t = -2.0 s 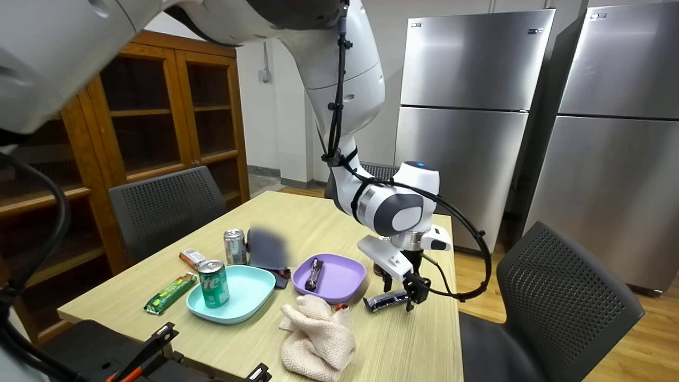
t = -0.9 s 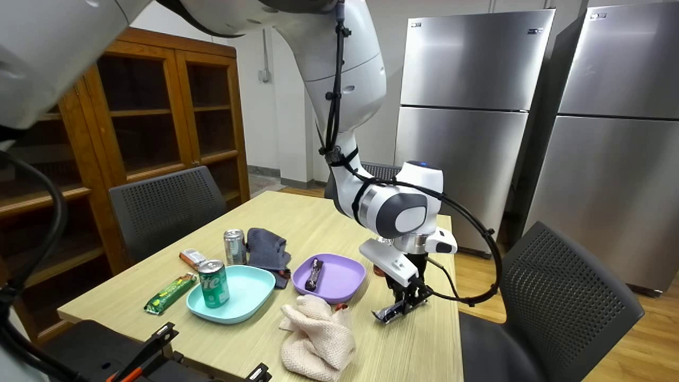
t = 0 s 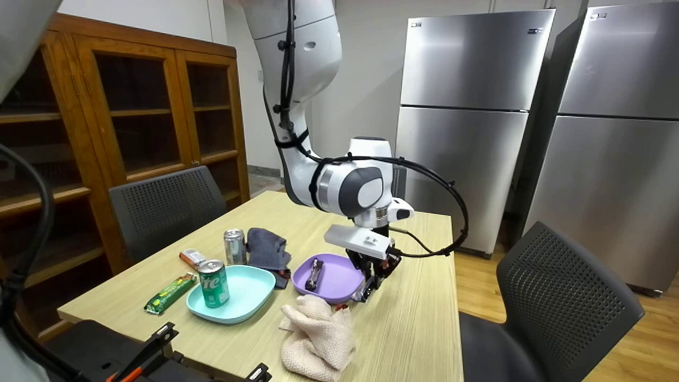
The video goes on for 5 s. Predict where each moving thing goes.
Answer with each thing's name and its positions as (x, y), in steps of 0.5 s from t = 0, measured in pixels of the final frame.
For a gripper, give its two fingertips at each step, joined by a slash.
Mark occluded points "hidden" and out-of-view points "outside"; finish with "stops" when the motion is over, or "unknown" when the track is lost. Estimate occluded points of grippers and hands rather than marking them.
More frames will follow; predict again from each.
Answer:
dark wrapped snack bar: (367, 289) (349, 277) (334, 275) (327, 280) stops
gripper: (378, 288)/(370, 286) (358, 274)/(350, 272) (342, 270)/(334, 269) (335, 277)/(327, 276) (331, 278)/(323, 277) (348, 274)/(323, 272) (368, 267)/(336, 260) (382, 262)/(351, 252) (382, 262)/(351, 253) (383, 261)/(353, 252) (389, 255)/(360, 246)

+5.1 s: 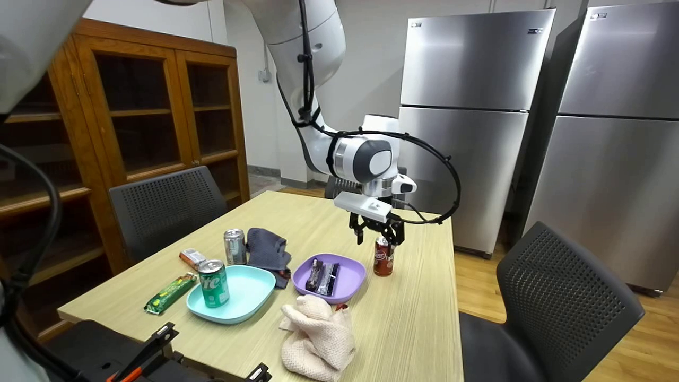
red Dr Pepper can: (384, 257) (384, 257) (384, 257) (383, 256) (383, 255) (379, 249) (369, 243) (359, 238) (328, 241) (301, 243) (280, 243)
gripper: (390, 255)/(361, 245) (395, 256)/(368, 246) (397, 255)/(371, 245) (393, 256)/(376, 250) (393, 256)/(376, 249) (396, 246)/(378, 241) (389, 241)/(370, 237) (372, 237)/(351, 234) (340, 240)/(318, 237) (313, 240)/(291, 239) (293, 240)/(271, 240)

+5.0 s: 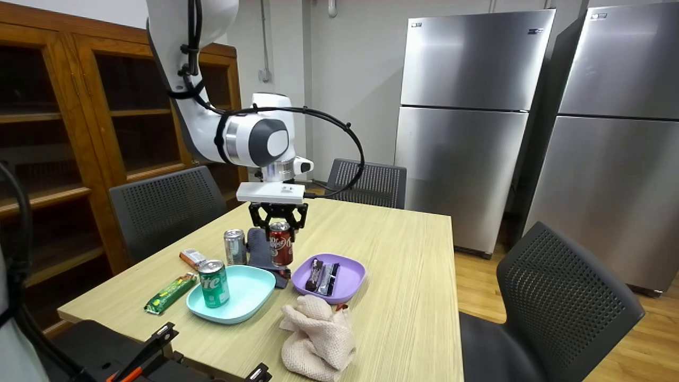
red Dr Pepper can: (280, 243) (266, 247) (257, 261) (253, 270) (251, 274) (248, 279) stops
gripper: (293, 240)/(271, 240) (278, 243)/(255, 244) (270, 257)/(246, 259) (266, 266)/(242, 268) (264, 269)/(240, 272) (261, 274)/(237, 277) (265, 275)/(240, 280) (266, 273)/(239, 280) (275, 263)/(240, 271) (276, 249)/(240, 255) (274, 234)/(240, 239)

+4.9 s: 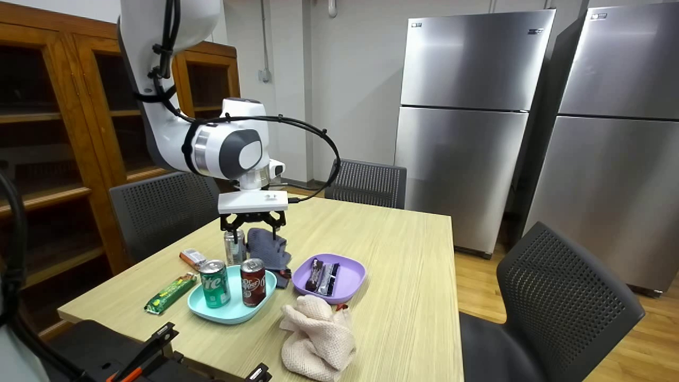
gripper: (273, 237)/(238, 242) (275, 234)/(241, 238) (275, 234)/(241, 239) (275, 234)/(241, 239) (273, 234)/(239, 239) (260, 222)/(228, 228) (251, 215)/(221, 223) (250, 220)/(221, 230) (249, 232)/(221, 242) (249, 235)/(222, 246) (251, 235)/(225, 247)

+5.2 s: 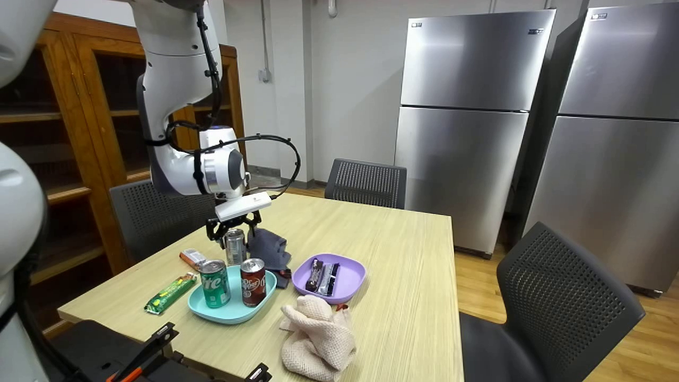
silver soda can: (236, 248) (236, 248) (236, 248) (236, 248) (236, 248) (237, 247) (238, 240) (223, 233) (224, 241) (232, 250) (235, 258)
gripper: (251, 235)/(224, 247) (251, 236)/(224, 249) (251, 237)/(224, 249) (251, 237)/(224, 249) (251, 238)/(224, 250) (246, 242)/(228, 251) (245, 234)/(228, 244) (231, 226)/(215, 237) (233, 235)/(215, 246) (242, 244)/(222, 253) (243, 251)/(222, 259)

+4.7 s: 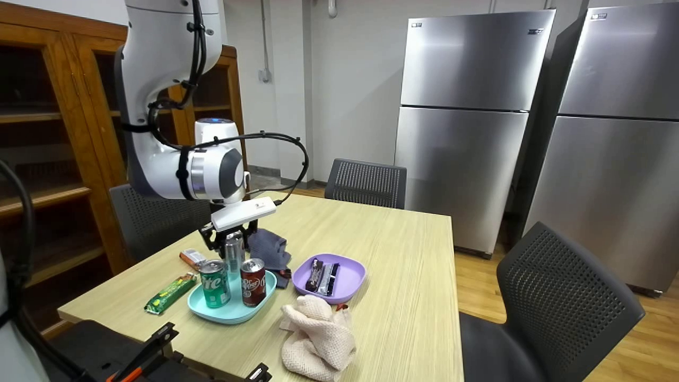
gripper: (243, 246)/(223, 256) (243, 253)/(222, 260) (246, 259)/(224, 266) (246, 261)/(224, 267) (248, 257)/(216, 265) (253, 248)/(220, 257) (252, 232)/(220, 242) (233, 221)/(201, 232) (209, 214)/(178, 227) (196, 214)/(164, 227) (197, 214)/(165, 228)

